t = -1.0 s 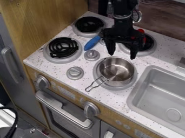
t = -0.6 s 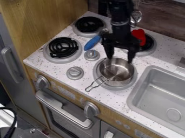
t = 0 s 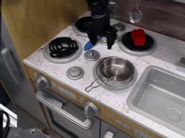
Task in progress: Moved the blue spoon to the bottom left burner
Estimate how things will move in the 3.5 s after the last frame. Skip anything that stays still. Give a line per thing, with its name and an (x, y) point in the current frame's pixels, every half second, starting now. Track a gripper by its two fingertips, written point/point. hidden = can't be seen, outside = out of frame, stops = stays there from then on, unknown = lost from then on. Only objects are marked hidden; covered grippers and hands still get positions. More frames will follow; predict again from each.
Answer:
blue-handled spoon: (96, 40) (96, 40) (96, 39) (95, 38) (90, 36) (77, 35) (65, 37) (66, 41)
black robot gripper: (94, 45)/(110, 49) (88, 42)/(102, 45) (87, 42)/(99, 45) (87, 44)/(96, 46) (81, 44)/(89, 46) (68, 42)/(77, 44) (57, 44)/(66, 45) (53, 52)/(68, 53)

